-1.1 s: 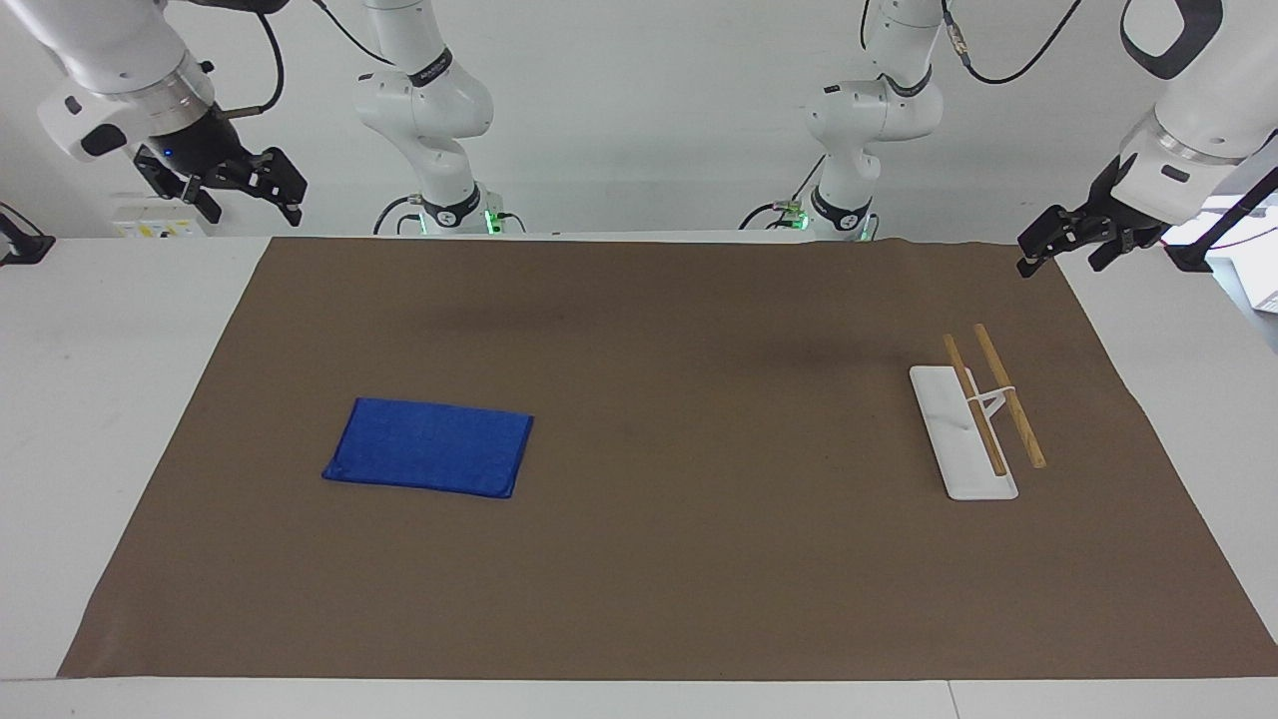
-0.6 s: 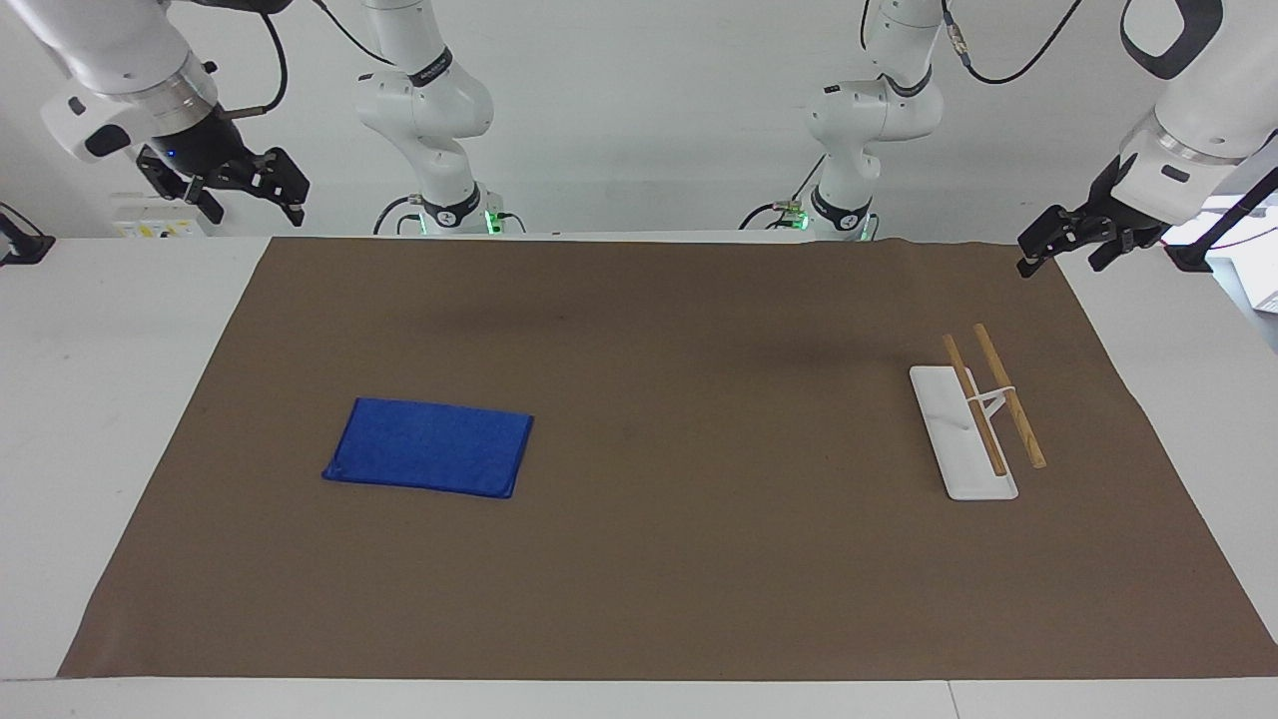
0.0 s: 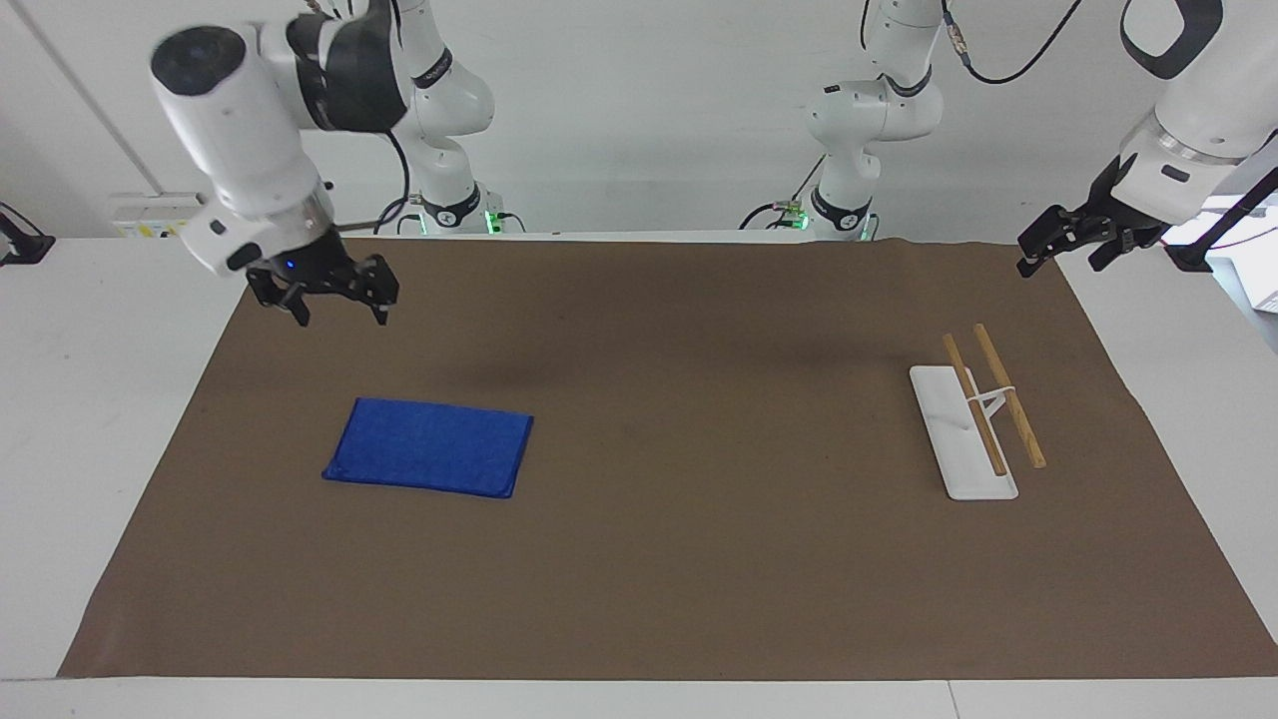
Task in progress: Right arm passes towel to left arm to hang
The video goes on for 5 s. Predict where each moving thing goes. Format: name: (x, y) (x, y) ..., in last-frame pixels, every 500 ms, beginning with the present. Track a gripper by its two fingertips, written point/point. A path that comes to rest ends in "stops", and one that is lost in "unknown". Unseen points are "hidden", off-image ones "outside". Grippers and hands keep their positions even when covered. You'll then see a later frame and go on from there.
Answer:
blue towel: (429, 447) (429, 447) (429, 447) (431, 447) (445, 446) (519, 431) (654, 387) (725, 361) (742, 353) (745, 352) (755, 376)
robot's left gripper: (1030, 270)/(1096, 264) (1030, 270)/(1096, 264) (1030, 270)/(1096, 264) (1030, 270)/(1096, 264) (1030, 270)/(1096, 264) (1025, 272)/(1091, 264) (917, 344)/(961, 315) (817, 381)/(839, 343) (791, 379)/(808, 352) (795, 365)/(795, 365) (795, 369)/(796, 368)
robot's right gripper: (304, 315)/(376, 315) (389, 421)/(447, 420) (409, 432)/(458, 429) (419, 433)/(451, 431) (437, 429)/(442, 429) (523, 398)/(529, 399) (665, 361)/(670, 362) (723, 341)/(726, 343) (745, 328)/(748, 331) stops

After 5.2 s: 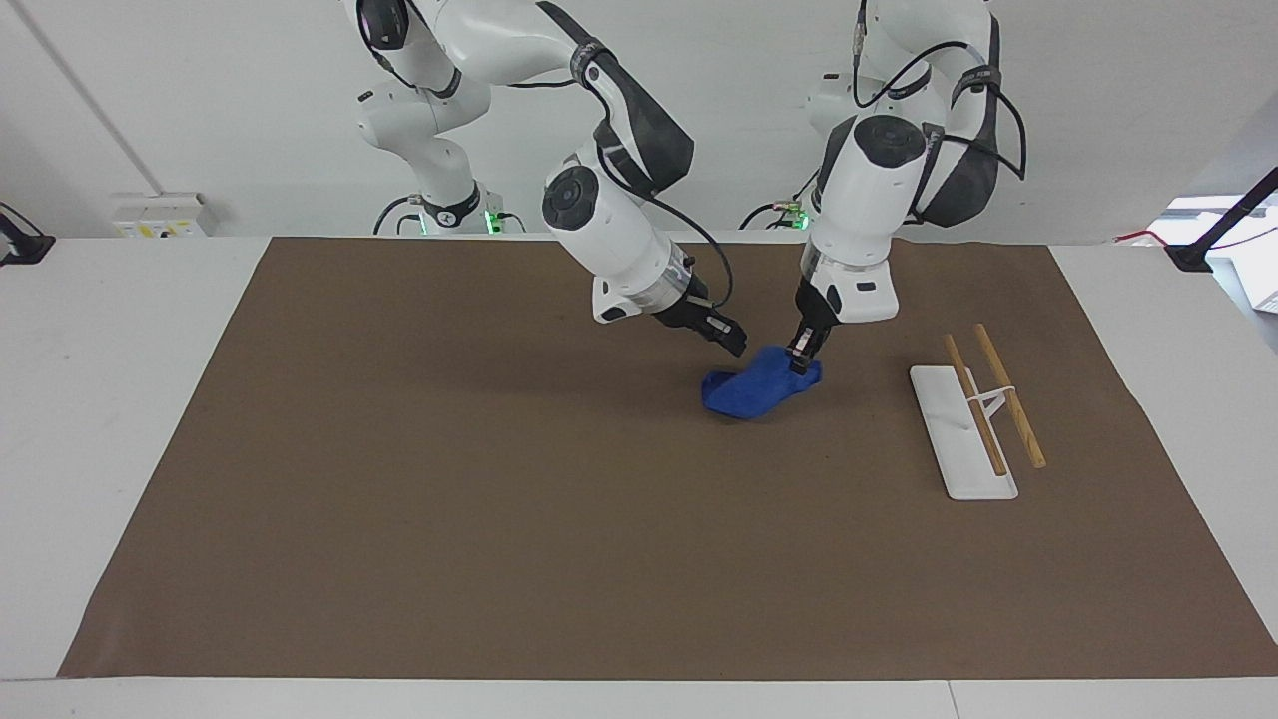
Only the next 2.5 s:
blue towel: (759, 385) (867, 413) (967, 427) (1014, 427) (999, 437) (992, 443)
robot's left gripper: (800, 372)/(800, 371) (926, 378)/(926, 378) (1084, 382)/(1084, 382) (1116, 377)/(1116, 376) (1107, 382)/(1109, 378) (1063, 370)/(1093, 336)
robot's right gripper: (714, 338)/(738, 351) (511, 382)/(572, 387) (286, 295)/(361, 301) (222, 208)/(301, 214) stops

